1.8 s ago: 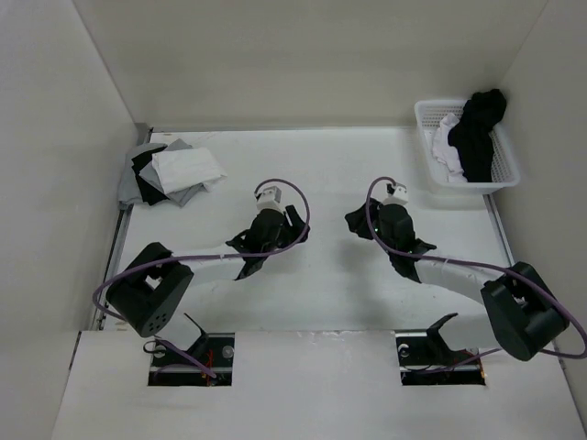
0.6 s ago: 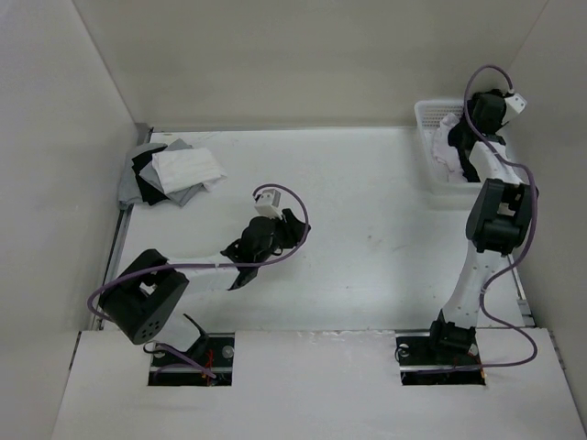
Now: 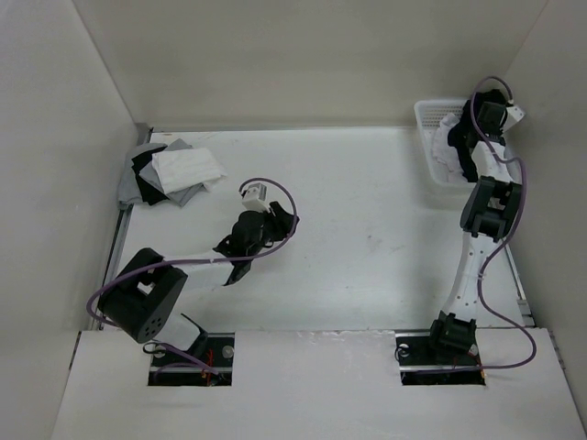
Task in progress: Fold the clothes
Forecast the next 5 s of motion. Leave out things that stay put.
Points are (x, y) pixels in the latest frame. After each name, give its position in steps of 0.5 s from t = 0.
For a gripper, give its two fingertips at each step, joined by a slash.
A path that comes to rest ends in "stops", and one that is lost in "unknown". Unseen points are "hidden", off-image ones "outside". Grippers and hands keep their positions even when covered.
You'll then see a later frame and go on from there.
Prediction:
black tank top: (474, 134) (468, 121) (417, 148) (328, 215) (306, 233) (305, 234) (306, 234) (306, 235) (307, 239) (305, 234) (298, 210)
robot's left gripper: (286, 219)/(297, 217) (287, 218)/(298, 217) (286, 220)/(297, 219) (250, 206)/(259, 202) (258, 231)/(268, 226) (280, 232)/(288, 230) (266, 273)/(276, 273) (260, 288)/(272, 287) (274, 279)/(277, 279) (244, 193)/(246, 193) (200, 137)/(202, 137)
robot's right gripper: (477, 139)/(477, 139) (486, 123)/(486, 123) (461, 74)/(461, 74) (352, 133)/(352, 133) (311, 188)/(316, 190) (326, 227)/(328, 228) (301, 290)/(310, 288) (296, 286)/(297, 286) (304, 280)/(304, 280) (365, 234)/(365, 234) (395, 190)/(395, 190)

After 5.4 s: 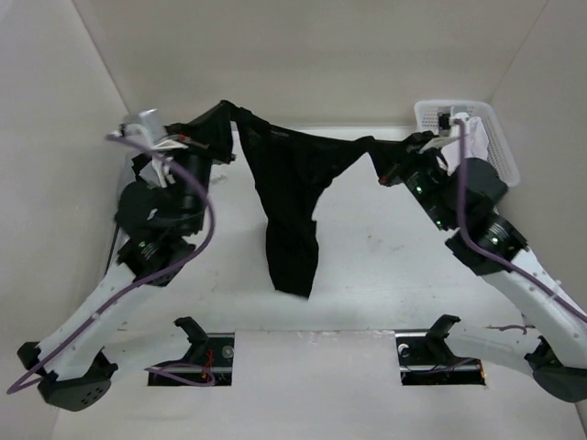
black tank top: (293, 191) (302, 188) (314, 210) (312, 239) (312, 241) (312, 241) (308, 216) stops
robot's left gripper: (220, 102)/(223, 101) (147, 91)/(149, 91) (221, 90)/(225, 89) (237, 131)/(249, 127) (261, 266)/(269, 265) (270, 266)/(275, 264) (252, 220)/(255, 218) (238, 243)/(242, 241) (237, 266)/(245, 262) (238, 262)/(241, 261) (227, 254)/(229, 253)
robot's right gripper: (368, 139)/(368, 139) (423, 148)/(423, 148) (386, 96)/(386, 96) (365, 131)/(370, 133) (349, 266)/(356, 267) (360, 259)/(362, 259) (358, 199)/(358, 199) (357, 215)/(362, 217) (357, 237)/(360, 238) (364, 239)/(371, 242) (366, 260)/(373, 263)

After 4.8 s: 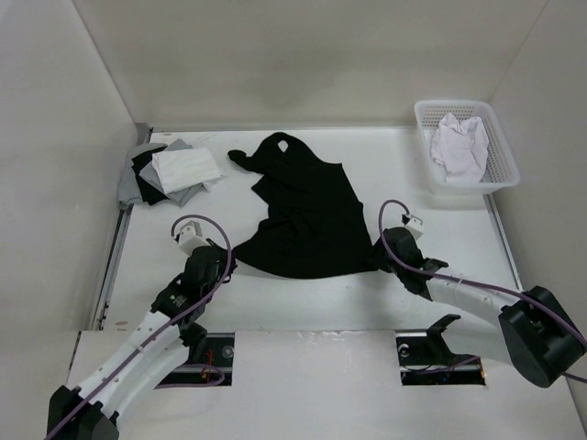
black tank top: (306, 214) (302, 217) (301, 216) (304, 211) (306, 206) (288, 192) (275, 210) (297, 175) (282, 111) (287, 192) (282, 232)
robot's left gripper: (230, 253)/(232, 252) (219, 249)/(221, 248) (222, 251)/(224, 250) (223, 250)/(225, 249) (216, 220)/(218, 219) (59, 138)/(59, 137) (141, 110)/(143, 109) (195, 90)/(197, 88) (163, 88)/(165, 86) (193, 227)/(194, 226) (201, 244)/(203, 243)
robot's right gripper: (368, 251)/(374, 255) (364, 270)/(371, 273) (359, 278)/(364, 281) (360, 279)/(362, 280) (364, 239)/(364, 239) (461, 117)/(461, 117) (414, 75)/(414, 75) (373, 58)/(373, 58) (403, 73)/(403, 73) (372, 241)/(372, 241) (359, 270)/(359, 270)

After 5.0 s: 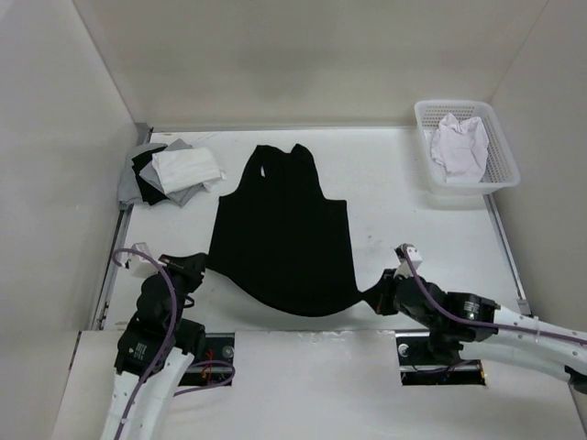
black tank top: (283, 235) (282, 204) (283, 195) (284, 187) (285, 178) (285, 178) (285, 178) (290, 208) (295, 242) (300, 238) (299, 221)
robot's left gripper: (200, 254)/(201, 253) (210, 167)/(212, 165) (213, 165)/(220, 157) (205, 225)/(212, 214) (213, 214)/(216, 208) (215, 212)/(216, 209) (216, 211)/(216, 209) (216, 198)/(217, 196) (178, 193)/(179, 192) (221, 197)/(223, 195) (220, 171)/(221, 170)
robot's right gripper: (361, 293)/(361, 293) (354, 163)/(354, 163) (348, 164)/(351, 165) (345, 210)/(345, 210) (347, 211)/(352, 214) (347, 214)/(352, 219) (347, 215)/(347, 215) (360, 204)/(360, 204) (415, 202)/(415, 202) (372, 192)/(372, 192) (372, 171)/(372, 171)

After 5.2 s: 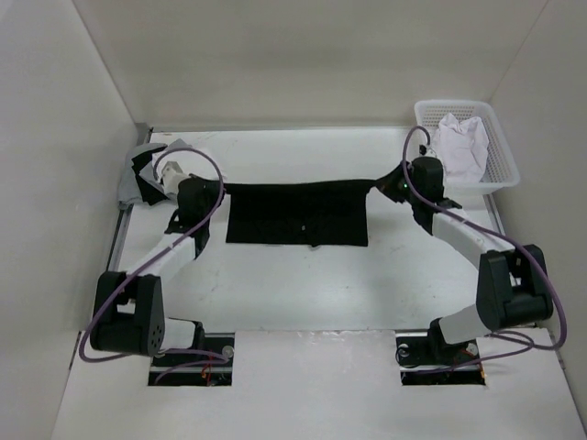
black tank top: (298, 213) (299, 220) (299, 224) (299, 224) (326, 226) (324, 225) (314, 224) (310, 223) stops
robot's left gripper: (218, 183)/(220, 181) (220, 215)/(221, 214) (205, 239)/(208, 233) (245, 222)/(250, 218) (277, 227)/(282, 224) (271, 221)/(276, 218) (246, 215)/(250, 211) (285, 217)/(290, 213) (277, 226)/(282, 222) (276, 228)/(281, 225) (264, 212)/(269, 207)
robot's right gripper: (375, 181)/(375, 181) (371, 227)/(371, 227) (368, 242)/(376, 247) (358, 235)/(360, 236) (384, 218)/(384, 218) (339, 203)/(339, 203) (281, 218)/(289, 216) (315, 204)/(315, 204) (332, 226)/(332, 226) (326, 237)/(326, 237) (329, 235)/(332, 237)

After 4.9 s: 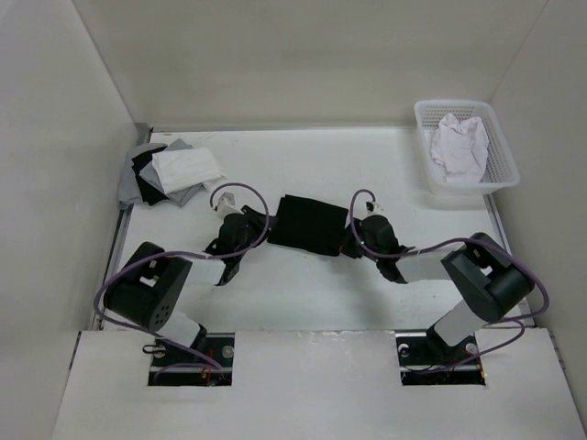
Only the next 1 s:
robot's left gripper: (271, 221)/(276, 217) (245, 212)/(254, 206) (235, 231)/(248, 225)
robot's right gripper: (329, 241)/(329, 241) (348, 200)/(356, 203) (379, 207)/(389, 212)

